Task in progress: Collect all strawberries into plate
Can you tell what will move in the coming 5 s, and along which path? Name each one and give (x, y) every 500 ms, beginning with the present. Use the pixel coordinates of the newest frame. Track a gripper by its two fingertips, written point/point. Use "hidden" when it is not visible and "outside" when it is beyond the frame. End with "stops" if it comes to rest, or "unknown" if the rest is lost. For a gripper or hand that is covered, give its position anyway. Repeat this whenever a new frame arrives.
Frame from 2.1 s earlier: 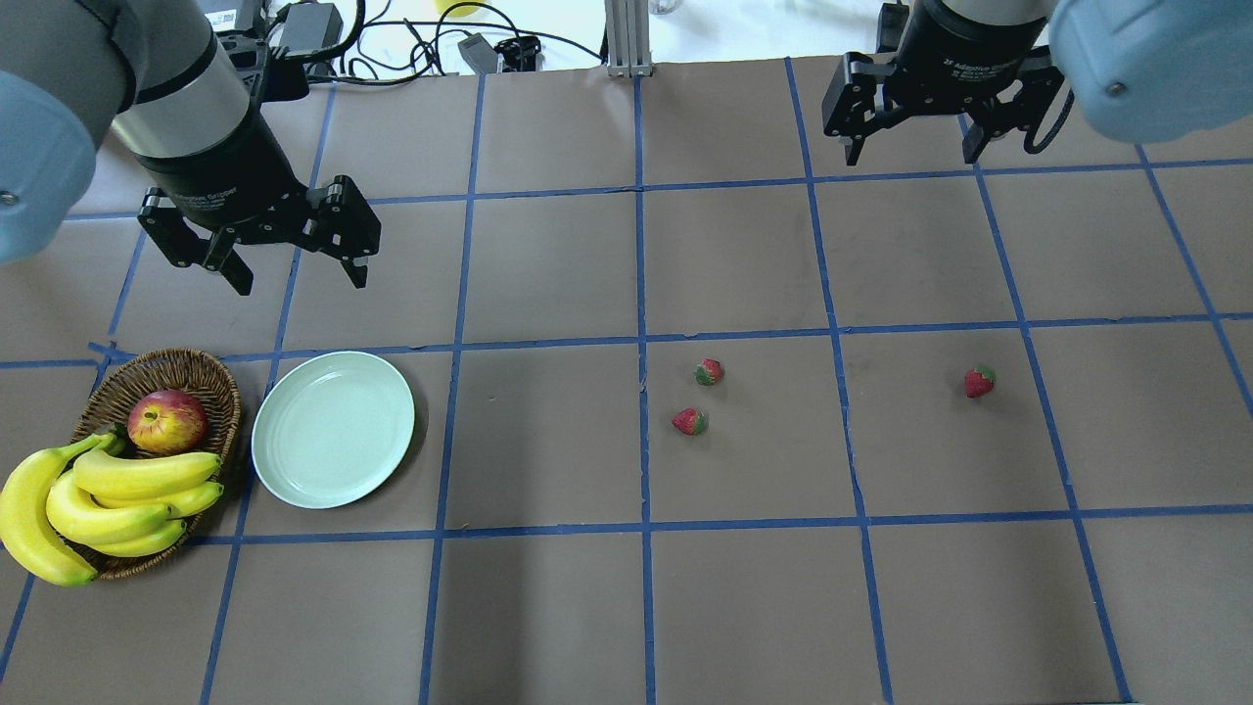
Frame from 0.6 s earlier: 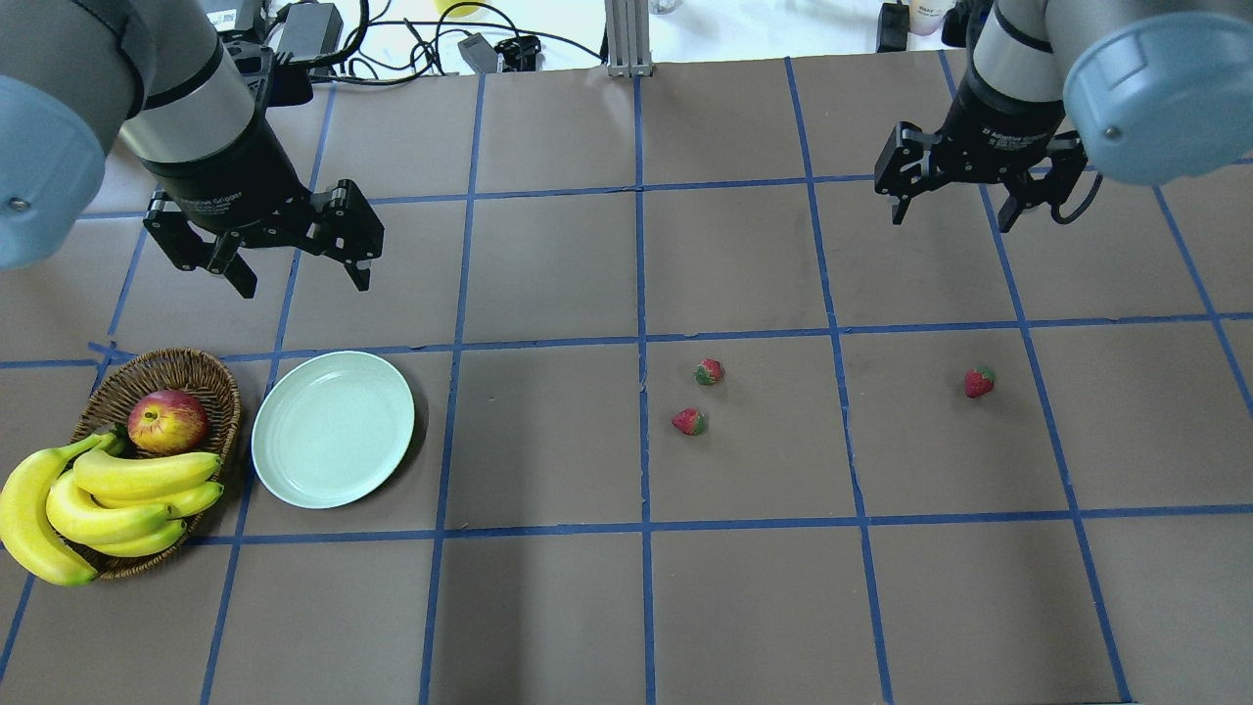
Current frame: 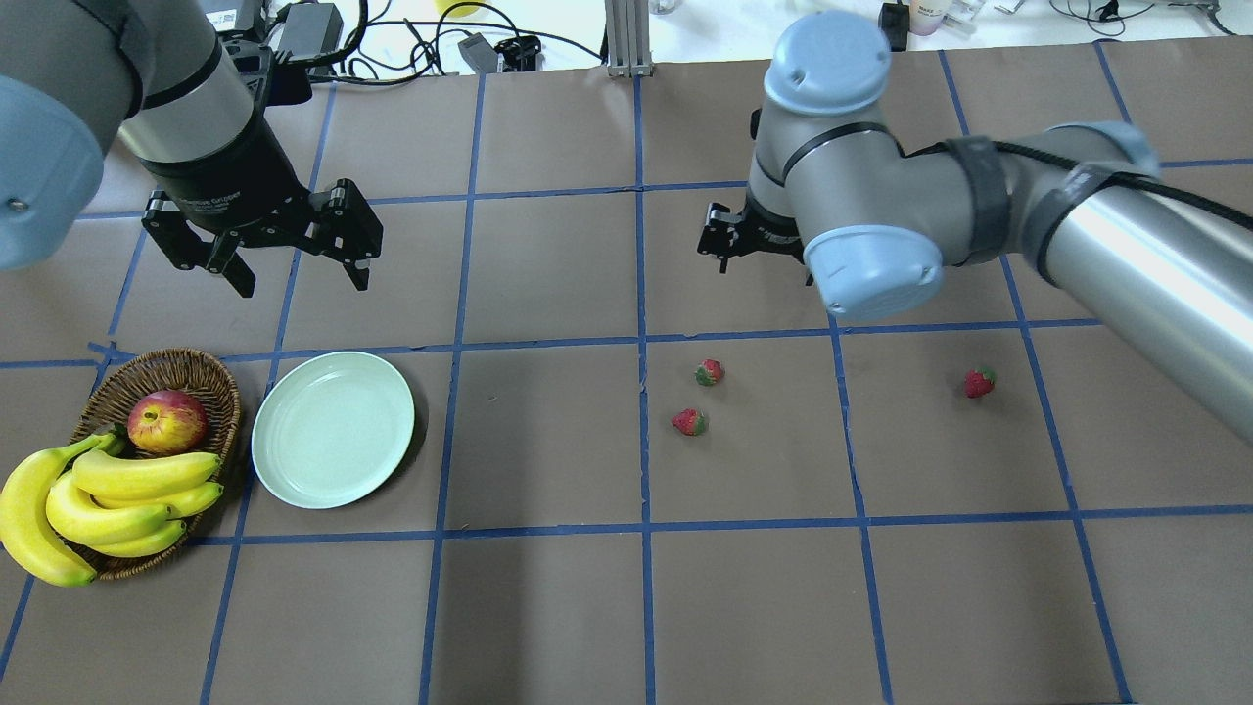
red strawberry: (709, 370) (709, 370) (709, 370) (709, 370) (704, 367) (656, 362) (614, 365) (601, 401) (594, 426) (606, 422) (607, 421)
robot's right gripper: (732, 264)/(810, 276) (683, 307)/(751, 327) (677, 354)/(738, 373) (682, 360)/(732, 376) (701, 364)/(727, 372) (690, 333)/(714, 338) (582, 379)/(608, 379) (558, 423)/(584, 421) (568, 381)/(635, 368) (672, 377)/(744, 361) (683, 415)/(752, 401)

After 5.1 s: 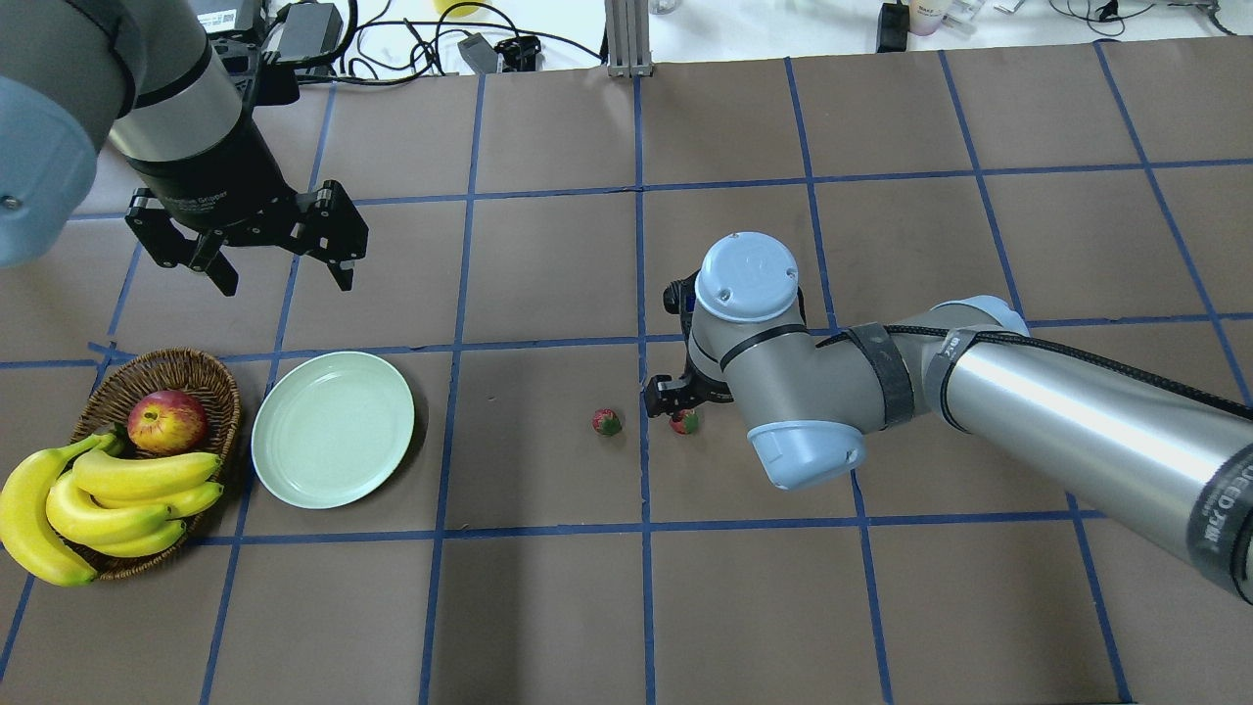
red strawberry: (683, 421) (732, 429) (762, 455) (767, 460) (767, 460) (767, 460) (769, 459) (736, 444) (646, 404) (588, 385) (572, 393)
robot's right gripper: (676, 413)/(745, 399) (662, 412)/(731, 400) (676, 415)/(743, 401) (723, 419)/(791, 402) (762, 445)/(834, 434) (750, 451)/(819, 445) (746, 460)/(798, 459) (746, 451)/(772, 451) (649, 384)/(676, 384) (566, 389)/(592, 391) (546, 392)/(585, 396)

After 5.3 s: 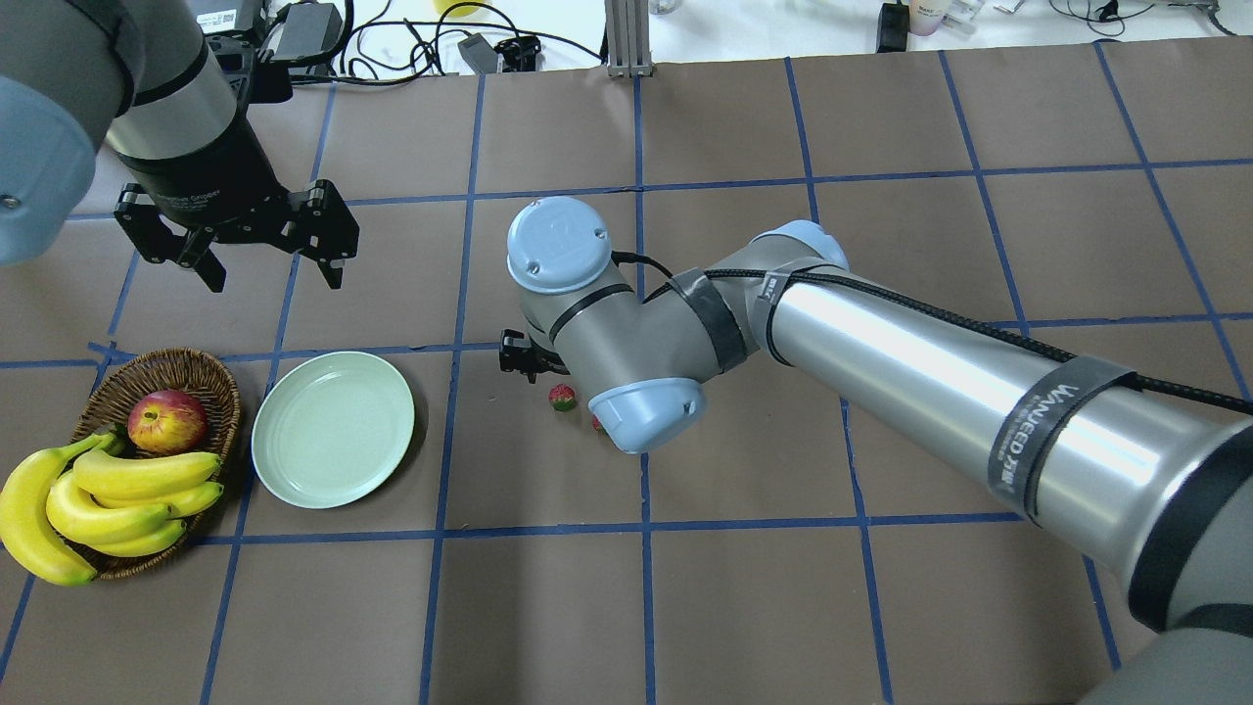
red strawberry: hidden (979, 382) (979, 382) (979, 382) (979, 382) (976, 382) (974, 378) (921, 350) (710, 356) (637, 367) (618, 370)
robot's right gripper: (545, 373)/(610, 379) (718, 320)/(795, 325) (892, 347)/(971, 358) (933, 361)/(1010, 379) (936, 366)/(1007, 383) (948, 374)/(1004, 387) (961, 382)/(988, 387) (916, 352)/(942, 356) (701, 351)/(726, 358) (622, 365)/(645, 375) (599, 362)/(621, 373)

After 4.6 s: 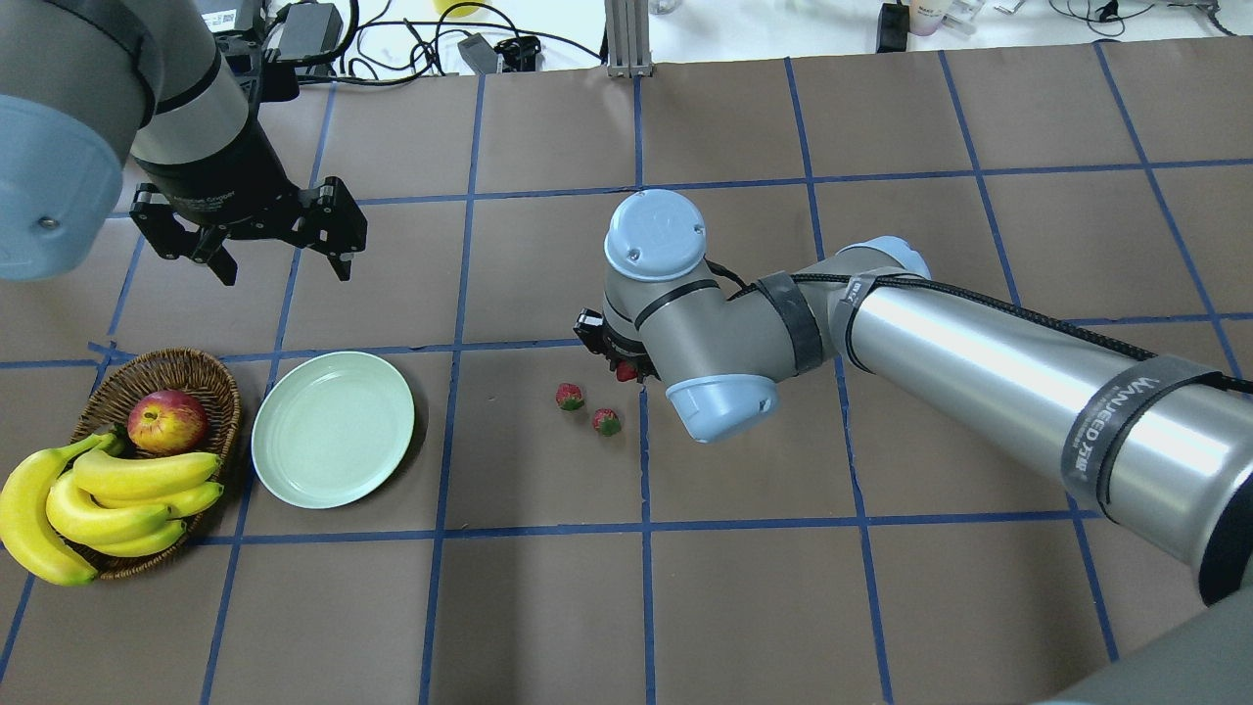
robot's left gripper: (237, 279)/(341, 273) (237, 279)/(342, 273) (236, 278)/(341, 272) (236, 277)/(340, 272) (236, 278)/(341, 272) (242, 277)/(344, 271) (245, 277)/(347, 272) (246, 276)/(346, 272) (326, 292)/(413, 282) (392, 323)/(473, 316) (439, 349)/(515, 337)
robot's right gripper: (618, 364)/(641, 374) (598, 363)/(620, 374) (583, 352)/(633, 377) (637, 313)/(707, 338) (816, 229)/(902, 241) (848, 120)/(953, 127) (857, 112)/(965, 109) (865, 115)/(973, 110) stops

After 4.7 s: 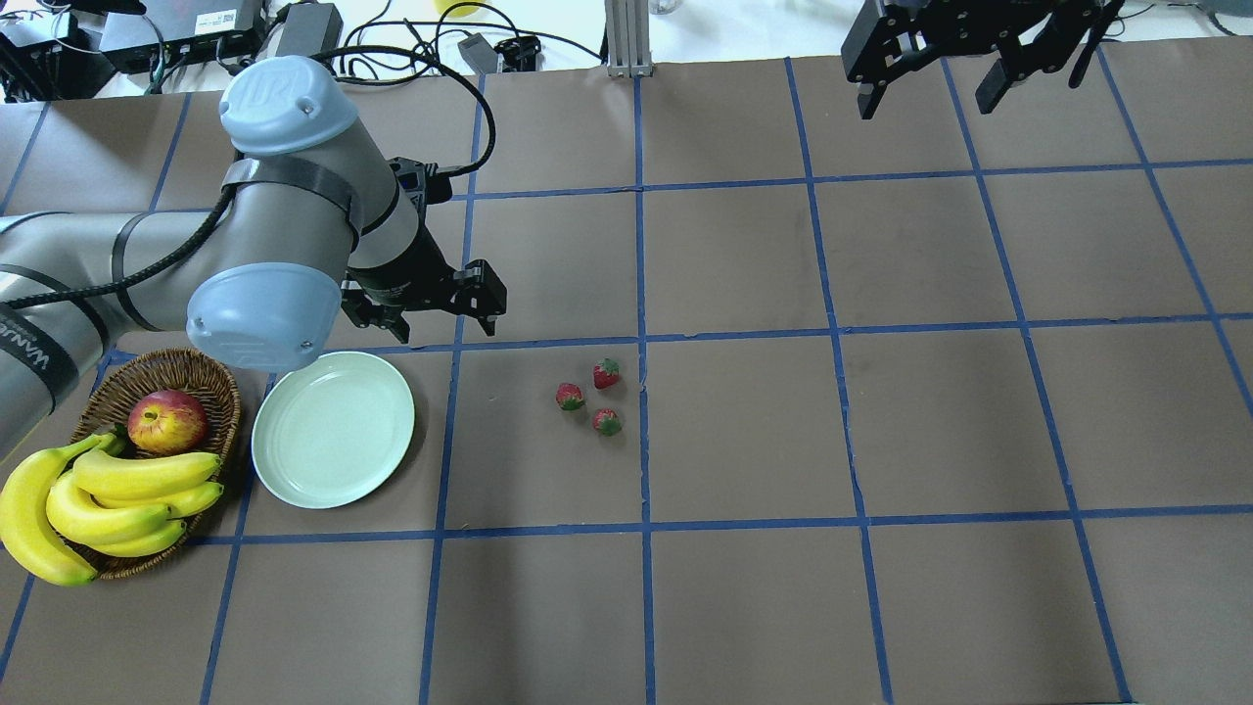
red strawberry: (570, 396) (570, 396) (570, 396) (570, 396) (570, 396) (567, 397) (553, 388) (510, 328) (368, 319) (335, 368) (316, 426)
robot's left gripper: (408, 336)/(487, 328) (452, 356)/(526, 344) (482, 390)/(551, 368) (509, 412)/(574, 384) (523, 415)/(583, 387) (534, 419)/(586, 395) (551, 410)/(573, 400) (506, 340)/(529, 329) (362, 335)/(388, 330) (317, 401)/(342, 396) (303, 424)/(330, 420)

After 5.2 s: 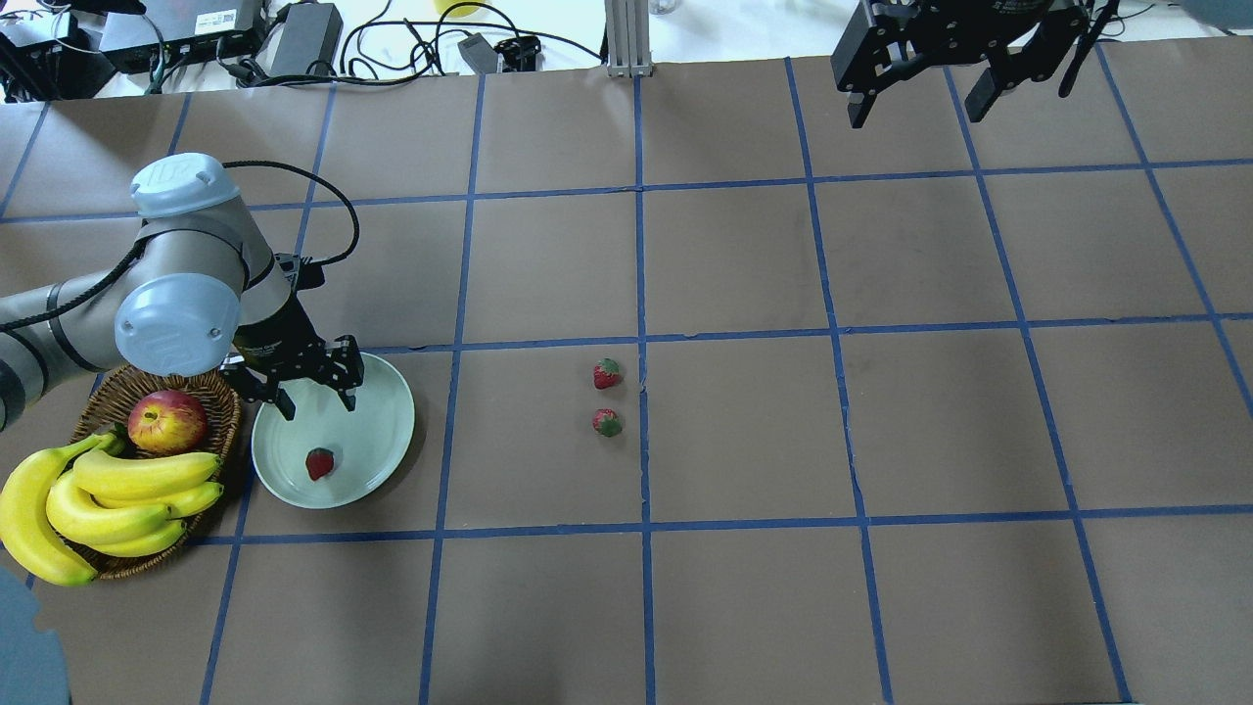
red strawberry: (319, 462) (344, 480) stops
red strawberry: (607, 372) (607, 372) (607, 372) (607, 372) (607, 372) (607, 372) (587, 366) (484, 337) (365, 352) (322, 400) (310, 424)
robot's left gripper: (298, 419)/(346, 411) (324, 358)/(393, 340) (431, 321)/(499, 309) (539, 333)/(607, 323) (569, 362)/(633, 356) (582, 374)/(628, 370) (594, 367)/(617, 365) (504, 332)/(527, 329) (344, 351)/(368, 347) (307, 412)/(331, 408) (282, 390)/(345, 379)

